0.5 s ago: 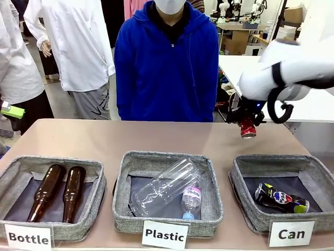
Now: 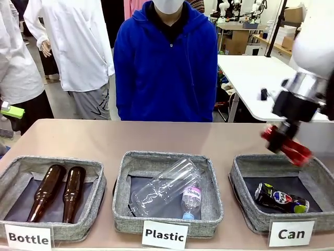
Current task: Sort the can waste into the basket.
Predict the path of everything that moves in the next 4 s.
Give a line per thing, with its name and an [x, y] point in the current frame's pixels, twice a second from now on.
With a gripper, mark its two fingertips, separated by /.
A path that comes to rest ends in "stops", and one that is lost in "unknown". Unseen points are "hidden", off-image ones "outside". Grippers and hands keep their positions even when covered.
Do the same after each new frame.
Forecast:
crushed red can: [287, 146] [293, 160] [299, 173] [305, 187] [282, 179] stops
robot's right gripper: [269, 156]/[269, 156] [311, 182]/[311, 182] [302, 169]/[315, 188] [300, 167]/[315, 188] [297, 167]/[311, 188] [283, 151]/[290, 153] [282, 124]/[286, 102] [279, 127]/[283, 106] [281, 128]/[284, 107]

